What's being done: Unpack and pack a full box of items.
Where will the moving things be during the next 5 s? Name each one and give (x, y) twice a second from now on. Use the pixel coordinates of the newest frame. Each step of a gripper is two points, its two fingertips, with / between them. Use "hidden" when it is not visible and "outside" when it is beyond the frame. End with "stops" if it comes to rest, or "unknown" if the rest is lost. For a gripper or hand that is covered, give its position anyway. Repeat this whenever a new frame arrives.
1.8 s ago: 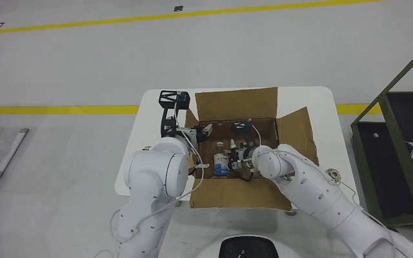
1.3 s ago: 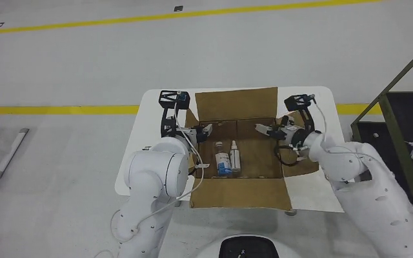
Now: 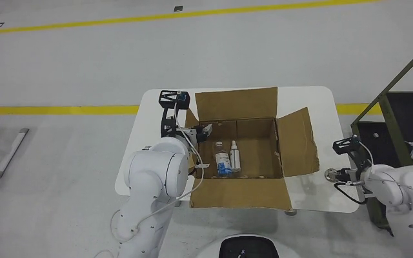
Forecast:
round metal flange: (332, 175) (332, 175) (332, 175) (332, 175) (330, 170) (328, 141) (275, 143) (255, 152) (252, 156) stops
robot's right gripper: (327, 176)/(368, 166) (329, 176)/(348, 172) (326, 177)/(348, 172) (328, 177)/(343, 174) (330, 175)/(334, 174) (331, 136)/(333, 137) (271, 143)/(273, 142) (251, 152)/(255, 150) (240, 156)/(259, 147) (283, 112)/(306, 108) (307, 135)/(307, 135)

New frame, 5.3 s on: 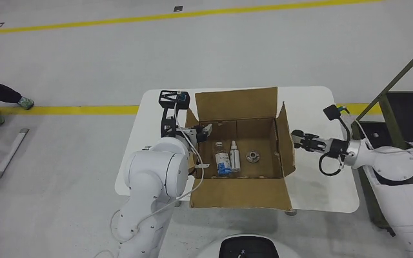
brown cardboard box: (240, 150) (238, 150) (238, 150) (239, 150) (239, 152) (239, 158) (239, 163) stops
robot's left gripper: (169, 124)/(214, 128) (163, 123)/(206, 127) (166, 139)/(167, 139) (209, 141)/(209, 141) (218, 152)/(219, 152) (215, 151)/(216, 151) (202, 143)/(214, 151) (177, 138)/(214, 156) (172, 137)/(209, 159) (159, 161)/(186, 192) (176, 171)/(196, 207)
robot's right gripper: (287, 138)/(287, 138) (263, 155)/(263, 155) (299, 124)/(299, 124) (294, 114)/(294, 114) (282, 99)/(282, 99) (271, 99)/(271, 99) (264, 111)/(264, 111) (257, 126)/(257, 126) (255, 130)/(256, 130) stops

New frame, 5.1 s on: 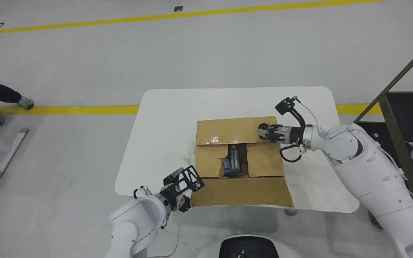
brown cardboard box: (240, 162) (243, 154) stops
clear tape strip: (189, 157) hidden hidden hidden hidden (192, 159) (192, 159) (192, 159) (194, 157) (194, 155) (200, 151)
robot's left gripper: (177, 168)/(198, 204) (179, 147)/(209, 175) (182, 143)/(213, 168) (176, 143)/(209, 164) (175, 142)/(208, 164) (162, 141)/(197, 159) (162, 154)/(193, 171) (173, 149)/(203, 164) (169, 146)/(202, 154) (166, 144)/(199, 148) (175, 130)/(211, 142)
robot's right gripper: (256, 131)/(256, 131) (260, 123)/(260, 123) (253, 134)/(253, 134) (246, 140)/(246, 140) (245, 141)/(245, 141) (245, 134)/(245, 134) stops

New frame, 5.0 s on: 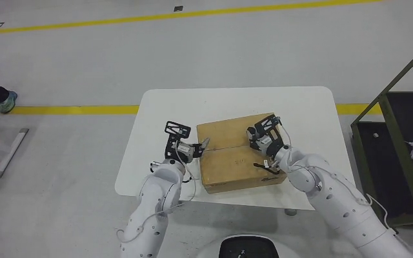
clear tape strip: (200, 151) (223, 144) (239, 144) stops
robot's left gripper: (175, 130)/(211, 142) (208, 115)/(240, 141) (236, 113)/(265, 144) (187, 120)/(223, 142) (175, 130)/(213, 149) (176, 128)/(214, 147) (174, 127)/(212, 145) (176, 126)/(213, 145) (178, 127)/(215, 146) (178, 126)/(215, 146) (173, 126)/(211, 143)
robot's right gripper: (245, 131)/(245, 131) (266, 119)/(266, 119) (295, 118)/(306, 116) (281, 122)/(288, 120) (268, 134)/(289, 124) (250, 128)/(278, 121) (252, 132)/(265, 128) (254, 137)/(269, 132) (258, 130)/(259, 129) (265, 121)/(266, 121) (262, 121)/(279, 125)

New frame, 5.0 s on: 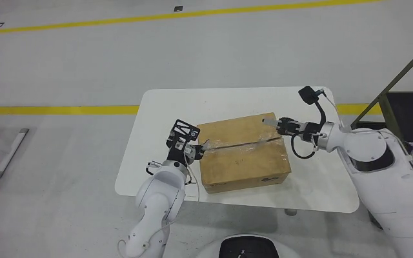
robot's left gripper: (173, 126)/(211, 143) (171, 126)/(209, 143) (170, 127)/(208, 143) (169, 127)/(208, 143) (173, 128)/(210, 145) (188, 126)/(216, 142) (212, 136)/(213, 136) (217, 144)/(217, 144) (191, 131)/(216, 145) (145, 140)/(185, 149) (140, 141)/(181, 148)
robot's right gripper: (262, 121)/(279, 125) (252, 129)/(275, 140) (251, 140)/(258, 142) (251, 136)/(255, 138) (257, 132)/(257, 132) (265, 136)/(265, 136) (270, 131)/(270, 131) (273, 121)/(273, 121) (271, 115)/(271, 115) (270, 111)/(270, 111) (218, 135)/(218, 135)

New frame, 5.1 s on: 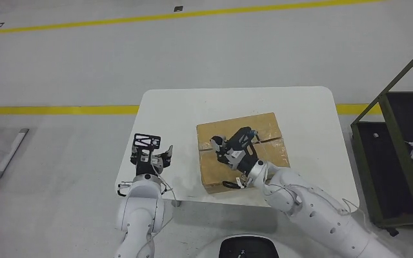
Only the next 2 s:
robot's left gripper: (133, 143)/(175, 148) (137, 141)/(178, 149) (149, 136)/(188, 147) (157, 134)/(197, 147) (162, 130)/(203, 144)
robot's right gripper: (209, 140)/(210, 140) (216, 143)/(216, 143) (242, 135)/(242, 135) (282, 124)/(283, 124) (287, 143)/(287, 143)

